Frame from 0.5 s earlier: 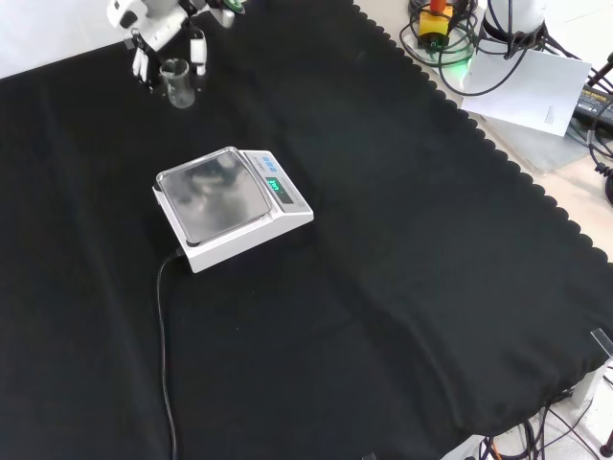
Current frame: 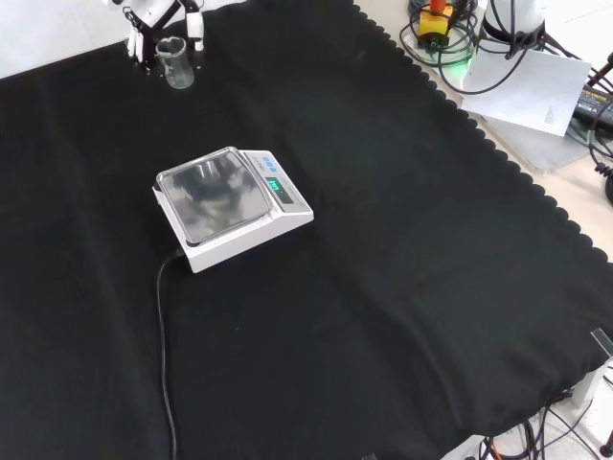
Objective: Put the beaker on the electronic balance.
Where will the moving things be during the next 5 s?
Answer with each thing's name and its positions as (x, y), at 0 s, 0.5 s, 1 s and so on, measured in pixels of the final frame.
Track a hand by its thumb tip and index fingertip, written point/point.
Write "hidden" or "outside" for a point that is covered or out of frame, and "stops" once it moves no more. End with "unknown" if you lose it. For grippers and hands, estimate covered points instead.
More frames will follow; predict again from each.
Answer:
clear glass beaker: (175, 63) (182, 85) (188, 107) (194, 131) (201, 149) (205, 159) (208, 165) (212, 168) stops
white five-fingered robot hand: (197, 65)/(161, 72) (204, 87)/(168, 95) (211, 108)/(175, 117) (218, 131)/(181, 142) (223, 147)/(188, 161) (226, 154)/(194, 171) (229, 159)/(197, 176) (232, 163)/(201, 180) (236, 167)/(200, 183) (245, 166)/(188, 189) (250, 159)/(170, 189)

